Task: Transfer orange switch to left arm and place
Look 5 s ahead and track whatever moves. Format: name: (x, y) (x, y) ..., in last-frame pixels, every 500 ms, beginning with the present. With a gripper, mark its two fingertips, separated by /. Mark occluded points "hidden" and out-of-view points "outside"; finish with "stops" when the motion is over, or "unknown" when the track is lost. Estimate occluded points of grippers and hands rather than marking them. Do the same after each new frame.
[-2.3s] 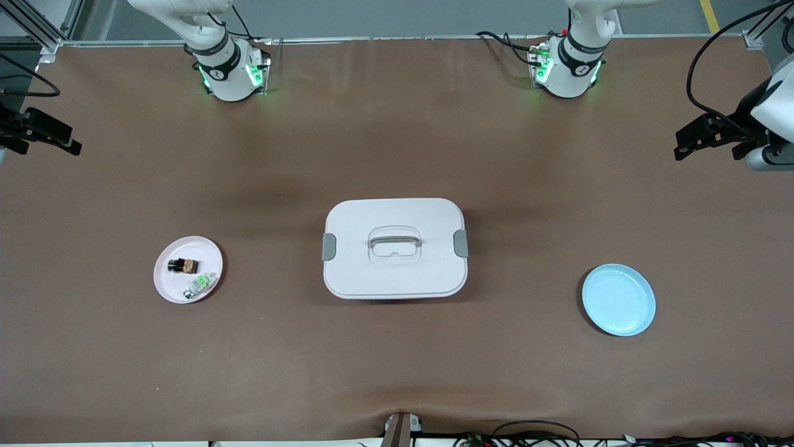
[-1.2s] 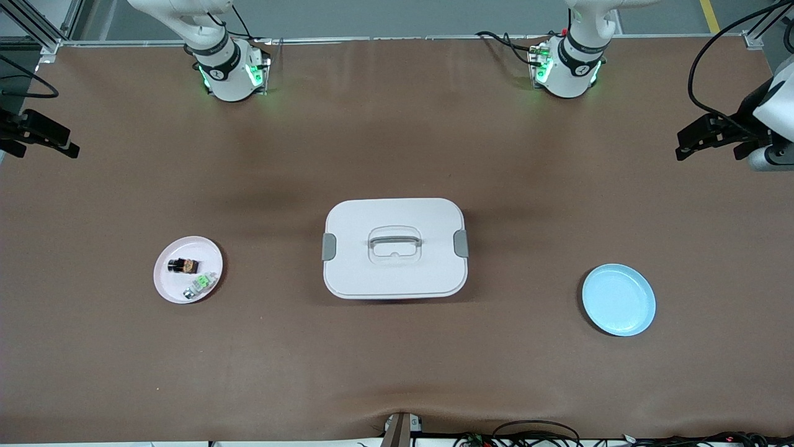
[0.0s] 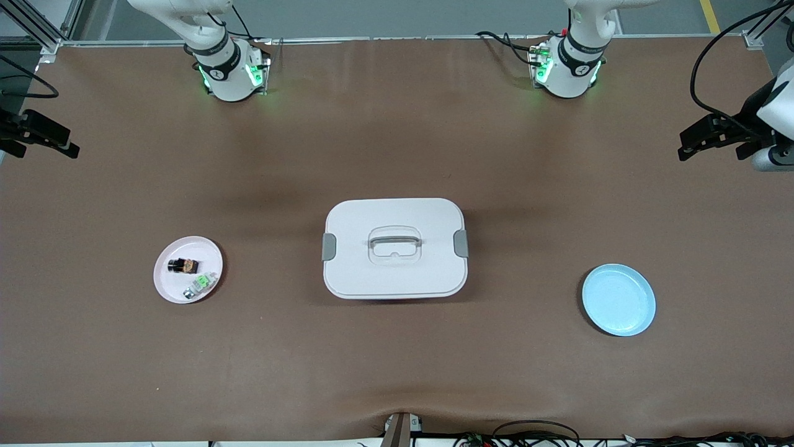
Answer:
robot's left gripper: (682, 156)/(735, 155) (681, 157)/(734, 155) (682, 157)/(734, 156) (679, 157)/(731, 156) (677, 157)/(729, 156) (677, 155)/(729, 154) (675, 155)/(727, 155) (673, 158)/(724, 158) (669, 160)/(721, 159) (665, 160)/(715, 160) (660, 161)/(711, 161)
robot's right gripper: (27, 153)/(76, 154) (25, 155)/(74, 156) (58, 190)/(102, 192) (61, 202)/(103, 204) (92, 229)/(131, 232) (116, 251)/(152, 253) (124, 254)/(158, 257) (143, 261)/(175, 264) (155, 264)/(186, 267) (161, 264)/(192, 267) (164, 264)/(194, 267)

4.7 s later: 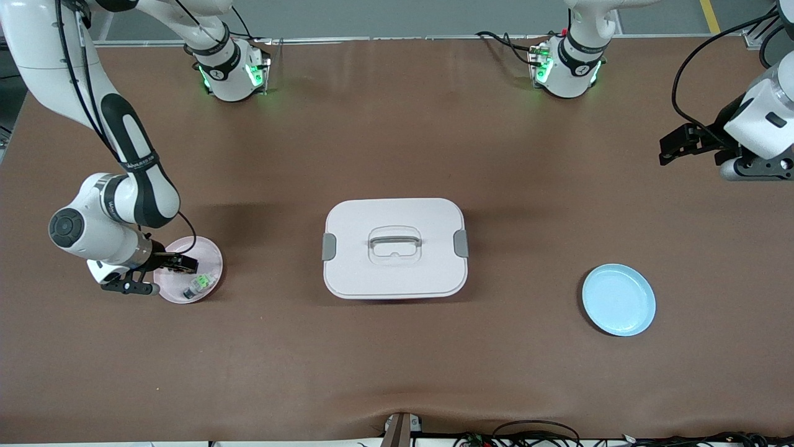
orange and black switch: (184, 266) (184, 266) (184, 266) (184, 266) (187, 264) (200, 260) (248, 250) (297, 239) (340, 228) (367, 224) (388, 223)
robot's left gripper: (663, 161)/(714, 161) (660, 161)/(710, 161) (661, 159)/(712, 160) (661, 159)/(712, 160) (660, 161)/(711, 161) (660, 161)/(710, 161) (656, 164)/(706, 165) (633, 164)/(678, 171) (559, 170)/(600, 184) (505, 182)/(539, 197) (467, 190)/(496, 203)
robot's right gripper: (162, 264)/(192, 268) (166, 263)/(196, 266) (167, 263)/(197, 266) (171, 263)/(197, 265) (176, 262)/(197, 265) (188, 253)/(208, 260) (241, 235)/(261, 250) (294, 221)/(309, 241) (338, 208)/(350, 233) (372, 201)/(381, 229) (389, 200)/(395, 231)

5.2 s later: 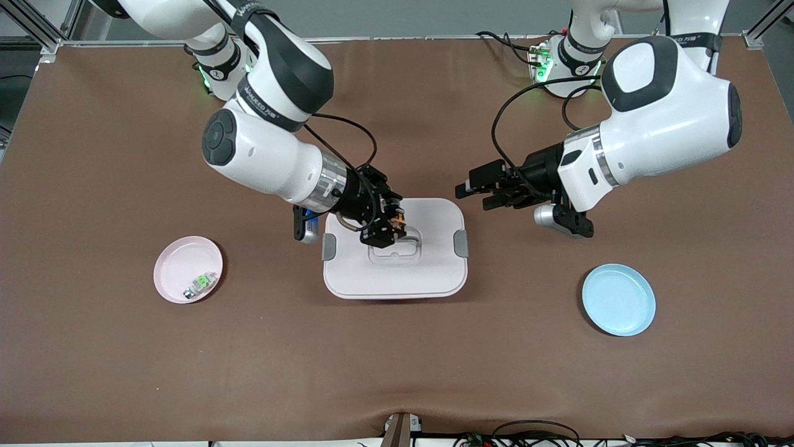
orange and black switch: (396, 222) (424, 210) (447, 206) (454, 205) (478, 212) (517, 225) (584, 249) (613, 261) (634, 267) (640, 281) (644, 296)
robot's left gripper: (457, 193)/(482, 204) (437, 198)/(459, 205) (436, 200)/(458, 206) (438, 201)/(450, 204) (450, 196)/(461, 200) (499, 213)/(511, 217) (572, 242)/(582, 246) (604, 253)/(616, 260) (629, 260)/(639, 270) (627, 273)/(635, 284) (638, 290)/(645, 303)
robot's right gripper: (400, 202)/(404, 234) (432, 190)/(433, 223) (456, 182)/(457, 216) (460, 185)/(459, 219) (467, 180)/(468, 214) (460, 179)/(461, 223) (462, 179)/(469, 220) (381, 202)/(405, 233) (293, 210)/(329, 214) (210, 238)/(252, 220) (113, 254)/(163, 231)

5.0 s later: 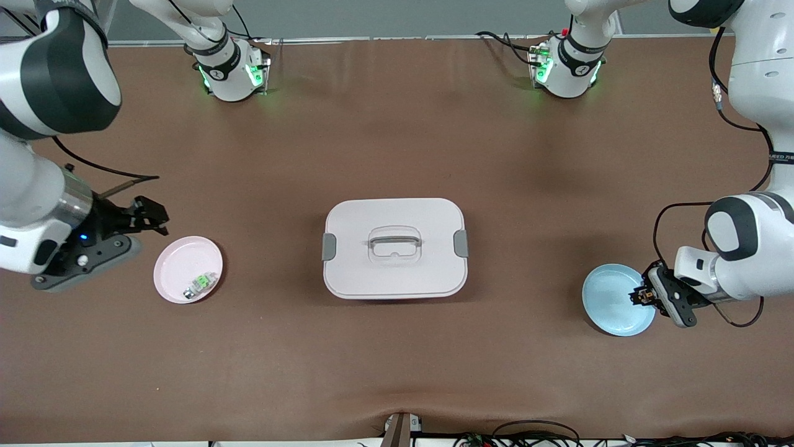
orange and black switch: (644, 296) (644, 306) (633, 310) (627, 310) (624, 307) (621, 304) stops
robot's left gripper: (638, 290)/(645, 302) (643, 301)/(648, 315) (630, 305)/(633, 318) (627, 307)/(629, 320) (617, 299)/(619, 311) (617, 296)/(618, 308) (618, 287)/(625, 321) (640, 273)/(662, 309) (649, 258)/(690, 283) (650, 240)/(698, 246) (633, 219)/(680, 214)
robot's right gripper: (116, 255)/(165, 231) (67, 224)/(122, 209) (49, 218)/(105, 207) (54, 215)/(109, 204) (64, 220)/(118, 208) (61, 220)/(111, 215) (55, 199)/(102, 199) (60, 193)/(107, 192) stops

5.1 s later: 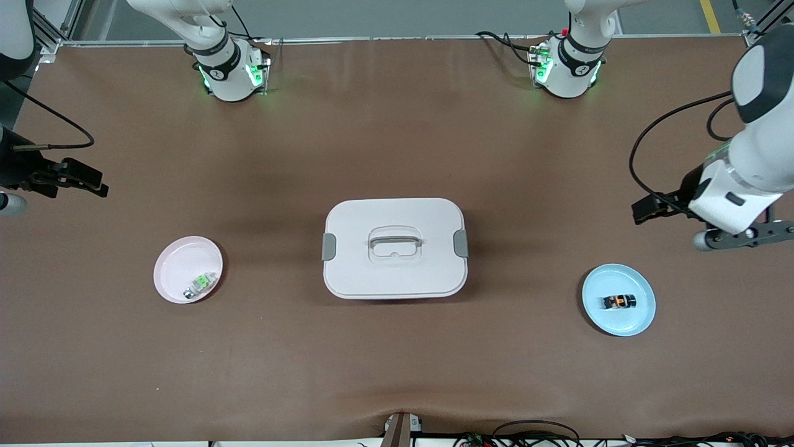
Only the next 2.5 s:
robot's left gripper: (638, 219)/(685, 213) (656, 197)/(707, 189) (657, 168)/(709, 161) (674, 163)/(729, 159) (674, 161)/(729, 157) (665, 148)/(719, 149)
robot's right gripper: (58, 193)/(104, 192) (43, 190)/(90, 191) (42, 190)/(89, 191) (41, 189)/(90, 189) (40, 189)/(90, 189) (34, 186)/(84, 187)

